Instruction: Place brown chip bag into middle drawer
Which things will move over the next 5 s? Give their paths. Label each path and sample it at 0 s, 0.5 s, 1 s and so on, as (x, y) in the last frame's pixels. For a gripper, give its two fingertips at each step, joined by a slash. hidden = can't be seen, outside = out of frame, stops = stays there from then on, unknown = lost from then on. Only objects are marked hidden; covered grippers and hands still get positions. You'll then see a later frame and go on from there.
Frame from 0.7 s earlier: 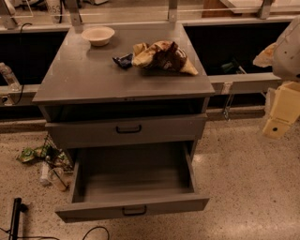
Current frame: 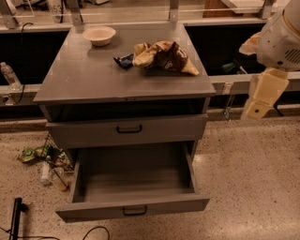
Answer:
brown chip bag: (164, 58) (164, 58) (164, 58) (164, 58) (164, 58) (164, 58) (163, 57) (161, 57) (159, 60) (161, 66) (163, 77)
robot gripper: (248, 118)/(240, 51) (232, 104)/(228, 45) (216, 91)/(216, 39) (200, 79)/(206, 33) (182, 72)/(193, 27) (171, 67)/(184, 25) (164, 63)/(174, 31) (159, 59)/(163, 39) (160, 61)/(161, 47) (166, 64)/(167, 53) (166, 76)/(167, 65)

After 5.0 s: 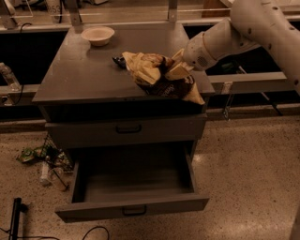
brown chip bag: (163, 77) (162, 79) (154, 95) (146, 120) (139, 150) (141, 155) (146, 167) (148, 175) (147, 175) (146, 176) (143, 181)
robot gripper: (166, 76)/(167, 65) (162, 81)/(164, 70) (156, 98)/(158, 86) (150, 122)/(151, 110) (144, 148)/(146, 137) (145, 153)/(147, 142) (149, 166)/(151, 155) (151, 174)/(153, 164) (149, 174)/(151, 164) (147, 174)/(149, 164) (146, 183)/(153, 158)

